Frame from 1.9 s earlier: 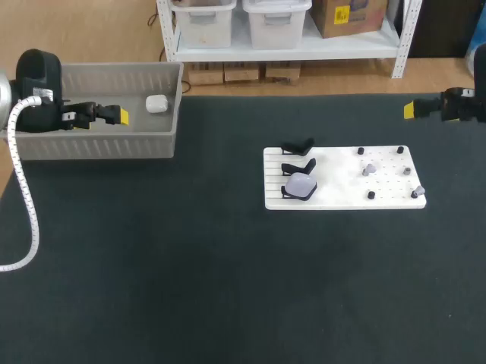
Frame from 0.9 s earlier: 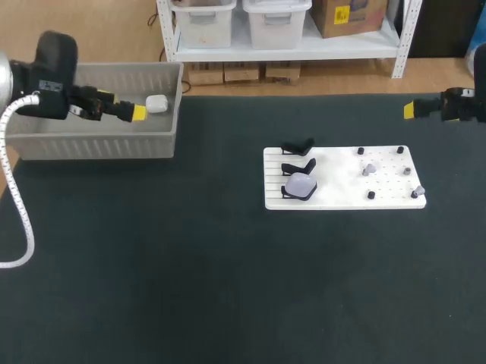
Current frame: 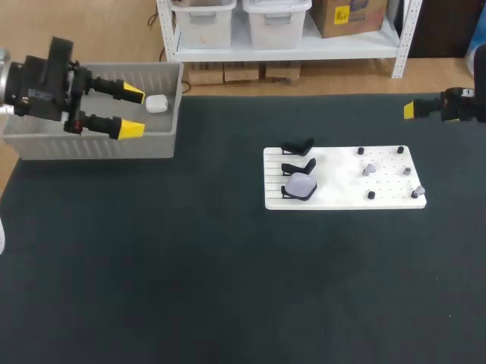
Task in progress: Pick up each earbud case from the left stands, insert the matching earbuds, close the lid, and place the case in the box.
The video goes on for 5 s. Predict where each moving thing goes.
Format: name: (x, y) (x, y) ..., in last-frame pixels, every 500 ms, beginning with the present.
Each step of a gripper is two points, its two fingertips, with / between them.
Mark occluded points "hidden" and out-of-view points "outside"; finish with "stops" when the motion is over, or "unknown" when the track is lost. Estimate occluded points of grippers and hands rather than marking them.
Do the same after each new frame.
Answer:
robot's left gripper: (143, 99)/(142, 129) (185, 122)/(182, 154) (226, 143)/(225, 174) (250, 155)/(251, 188) (266, 169)/(268, 194) (279, 171)/(280, 195) (287, 174)/(288, 198) (292, 175)/(292, 197) (294, 178)/(294, 195) (297, 181)/(296, 194) (299, 180)/(298, 189)

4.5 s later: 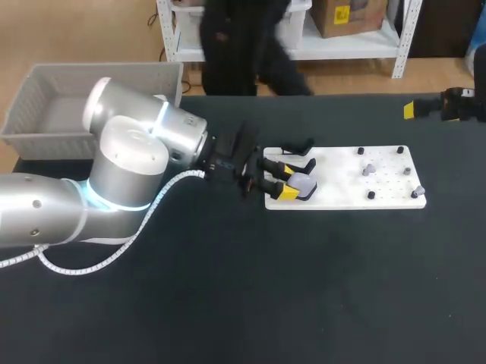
purple earbud case: (301, 185) (301, 177) (296, 166) (290, 154) stops
robot's left gripper: (297, 181)/(296, 194) (299, 180)/(298, 189) (290, 157)/(289, 166) stops
robot's right gripper: (407, 114)/(442, 116) (407, 114)/(442, 116) (407, 114)/(442, 116) (407, 114)/(442, 116) (406, 114)/(441, 115) (365, 150)/(397, 140) (318, 170)/(351, 159) (295, 171)/(327, 162) (293, 167)/(325, 161) (296, 160)/(326, 157) (310, 142)/(339, 132)

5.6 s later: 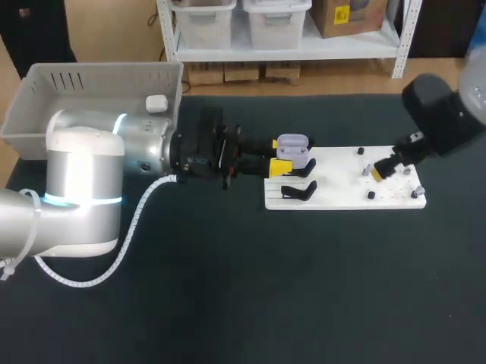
purple earbud: (419, 191) (419, 191) (419, 191) (419, 191) (419, 191) (419, 191) (419, 191) (418, 186) (412, 180) (387, 174) (363, 170)
robot's right gripper: (378, 178)/(413, 162) (400, 193)/(439, 173) (409, 200)/(440, 186) (412, 198)/(433, 190) (413, 197)/(431, 190) (414, 197)/(430, 191) (415, 196)/(428, 192) (417, 196)/(425, 193) (409, 184)/(418, 181) (383, 179)/(394, 178) (359, 174)/(370, 173)

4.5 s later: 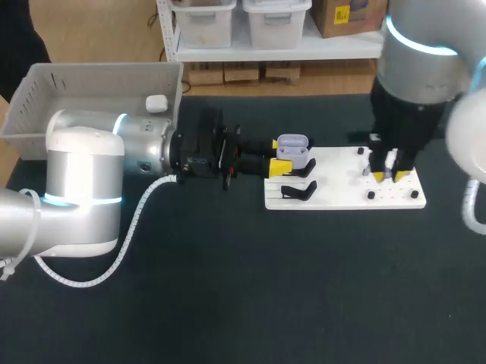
purple earbud case: (292, 152) (292, 152) (292, 152) (298, 165) (302, 166) stops
purple earbud: (387, 174) (363, 170) (352, 165) (327, 150) (324, 149) (316, 146) (306, 145) (297, 151) (298, 152) stops
robot's left gripper: (292, 154)/(291, 164) (292, 154)/(291, 164) (292, 154)/(291, 164) (298, 167)/(296, 177) (303, 167)/(302, 178) stops
robot's right gripper: (383, 179)/(394, 178) (359, 174)/(370, 173) (349, 169)/(360, 170) (326, 154)/(337, 156) (323, 153)/(334, 155) (323, 153)/(334, 156) (303, 147)/(312, 151) (298, 153)/(306, 159) (298, 152)/(306, 157) (303, 156)/(310, 160) (304, 158)/(311, 163)

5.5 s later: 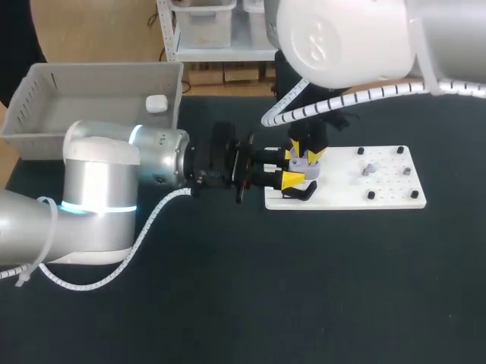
robot's right gripper: (306, 158)/(313, 162) (307, 159)/(314, 164) (296, 150)/(314, 161) (322, 148)/(372, 171) (354, 147)/(399, 163) (359, 161)/(395, 169) (363, 165)/(391, 171) (353, 161)/(399, 172) (358, 161)/(405, 170) (363, 169)/(389, 173) (365, 170)/(382, 173)

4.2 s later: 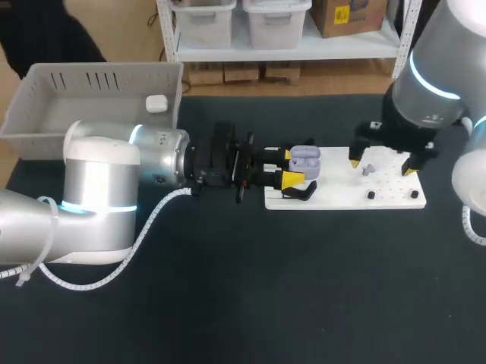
purple earbud: (370, 169) (370, 169) (370, 169) (370, 169) (370, 168) (376, 158) (385, 144) (382, 135) (374, 125) (341, 120) (312, 135)
robot's right gripper: (357, 165)/(403, 172) (366, 172)/(386, 175) (366, 170)/(381, 174) (366, 171)/(377, 174) (367, 171)/(375, 174) (372, 159)/(381, 161) (377, 145)/(387, 143) (377, 139)/(387, 137) (370, 124)/(379, 121) (338, 121)/(348, 117) (302, 140)/(311, 136)

